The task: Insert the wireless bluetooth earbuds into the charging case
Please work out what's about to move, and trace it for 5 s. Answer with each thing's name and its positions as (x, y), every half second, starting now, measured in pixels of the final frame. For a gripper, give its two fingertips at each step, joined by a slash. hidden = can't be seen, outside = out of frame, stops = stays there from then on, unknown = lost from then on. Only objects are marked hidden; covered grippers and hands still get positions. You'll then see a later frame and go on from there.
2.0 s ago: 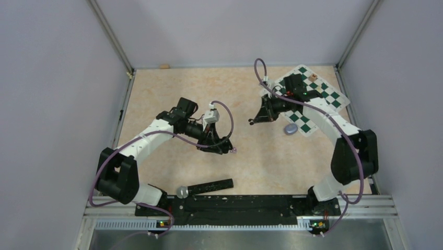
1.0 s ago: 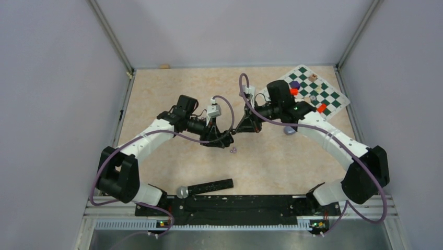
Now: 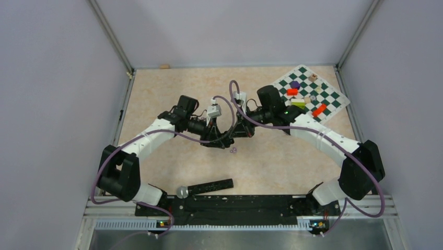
black charging case: (228, 141) (227, 142) (227, 142) (227, 142) (227, 142) (227, 142) (226, 142) (226, 143) (226, 143) (225, 136) (231, 125)
robot's left gripper: (225, 143)/(225, 147) (225, 144)/(225, 147) (225, 145)/(225, 148) (225, 145)/(225, 148) (225, 145)/(225, 148) (225, 145)/(225, 148) (225, 145)/(225, 148) (225, 145)/(225, 148) (225, 145)/(225, 148) (224, 137)/(225, 141) (230, 119)/(233, 121)
robot's right gripper: (229, 136)/(229, 136) (227, 137)/(228, 136) (226, 140)/(226, 138) (230, 137)/(231, 135) (234, 130)/(234, 129) (232, 136)/(233, 135) (231, 138)/(231, 138) (231, 140)/(231, 139) (232, 139)/(234, 136) (265, 101)/(282, 92) (290, 88)/(312, 81)

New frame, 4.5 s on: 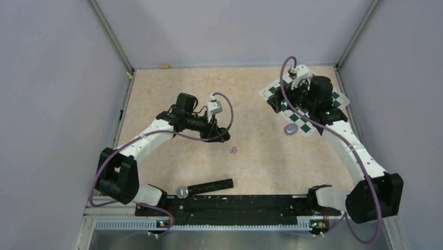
black charging case: (225, 135) (232, 124) (239, 113) (242, 106) stops
lavender charging case: (291, 129) (291, 129) (291, 129) (291, 129) (291, 129) (291, 129) (291, 129) (280, 131) (267, 133) (263, 132) hidden
robot's left gripper: (224, 137)/(225, 140) (231, 119)/(233, 120) (239, 115)/(242, 113) (238, 116)/(245, 111) (228, 101)/(238, 101) (200, 125)/(210, 139) (202, 134)/(210, 146) stops
robot's right gripper: (268, 100)/(285, 92) (290, 88)/(312, 81) (289, 90)/(310, 84) (288, 91)/(309, 84) (285, 98)/(304, 91) (284, 111)/(302, 106) (287, 129)/(300, 122) (279, 136)/(287, 129) (268, 140)/(276, 125) (266, 135)/(274, 121) (261, 139)/(268, 130)

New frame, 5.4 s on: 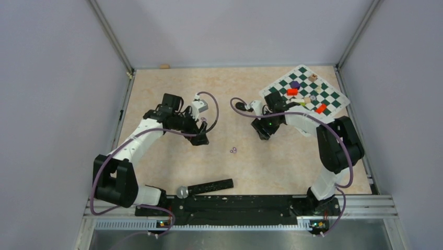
lavender charging case: hidden hidden hidden hidden (253, 106) (250, 114) (246, 116) (243, 118) (243, 120) (244, 123) (244, 126)
robot's left gripper: (199, 131)/(209, 142) (185, 112)/(199, 122) (182, 81)/(199, 87) (205, 97)/(216, 99) (230, 110)/(238, 115) (237, 115)/(244, 120) (239, 116)/(245, 121) (242, 118)/(246, 123) (243, 121)/(245, 123) (244, 122)/(245, 124) (243, 127)/(244, 129)
robot's right gripper: (261, 138)/(267, 130) (261, 139)/(267, 130) (262, 138)/(266, 132) (261, 114)/(266, 106) (252, 118)/(257, 110) (249, 120)/(254, 111) (244, 125)/(248, 116) (245, 123)/(249, 114) (244, 125)/(248, 116) (242, 127)/(249, 114) (252, 124)/(259, 104)

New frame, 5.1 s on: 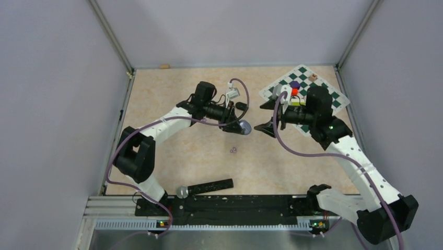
lavender charging case: (244, 127) (251, 140) (250, 140) (249, 140) (249, 140) (249, 138) (248, 135) (248, 134) (247, 134) (245, 130) (234, 122)
robot's left gripper: (244, 130)/(245, 133) (249, 142)/(249, 146) (248, 141)/(248, 145) (248, 140)/(248, 144) (248, 140)/(248, 144) (248, 137)/(248, 144) (248, 138)/(248, 143) (248, 138)/(248, 142) (247, 138)/(247, 142) (247, 140)/(247, 143) (232, 124)/(233, 128)
robot's right gripper: (254, 126)/(260, 107) (253, 136)/(255, 125) (253, 139)/(253, 130) (251, 140)/(250, 134) (251, 139)/(250, 135) (250, 136)/(249, 133) (249, 133)/(249, 130) (249, 133)/(249, 130) (251, 132)/(253, 124) (254, 127)/(259, 115) (255, 125)/(261, 110)

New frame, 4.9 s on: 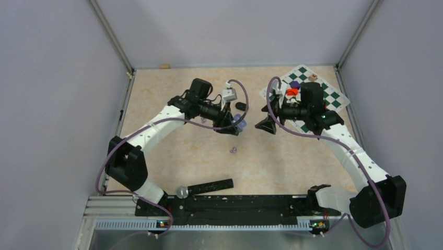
lavender charging case: (239, 123) (204, 115) (195, 119) (192, 119) stops
purple earbud: (233, 150) (233, 150) (233, 150) (235, 148) (237, 145) (238, 144) (238, 144) (237, 143) stops
robot's left gripper: (238, 129)/(238, 133) (203, 117)/(205, 122) (196, 125)/(198, 129) stops
robot's right gripper: (256, 125)/(261, 110) (245, 133)/(251, 122) (235, 154)/(241, 143) (235, 148)/(241, 138) (237, 143)/(243, 133) (239, 145)/(240, 143) (239, 148)/(240, 146) (241, 141)/(243, 139) (239, 148)/(240, 146) (239, 140)/(240, 139) (241, 135)/(243, 134)

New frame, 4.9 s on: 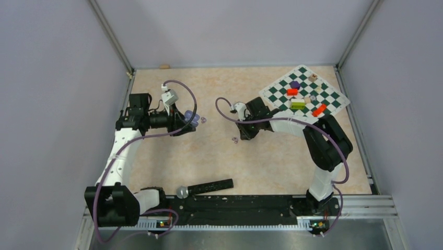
lavender charging case: (192, 118) (192, 118) (192, 118) (192, 118) (192, 118) (192, 118) (192, 118) (195, 115) (215, 105) (227, 108) (230, 116)
purple earbud: (235, 140) (235, 140) (235, 140) (235, 140) (235, 140) (234, 142) (234, 143) (236, 127) (238, 103) (236, 103) (230, 110)
robot's left gripper: (194, 124)/(195, 128) (194, 123)/(195, 128) (194, 123)/(195, 127) (194, 123)/(195, 128) (194, 123)/(195, 127) (194, 123)/(195, 128) (194, 124)/(195, 128) (195, 121)/(197, 125) (219, 104)/(222, 110) (229, 110)/(230, 114) (232, 121)/(232, 126)
robot's right gripper: (241, 138)/(243, 136) (239, 139)/(241, 137) (236, 139)/(238, 137) (237, 138)/(239, 137) (236, 138)/(237, 137) (234, 139)/(235, 138) (234, 144)/(234, 143) (236, 124)/(237, 123) (239, 92)/(239, 91) (239, 101)/(239, 100) (235, 108)/(235, 107)

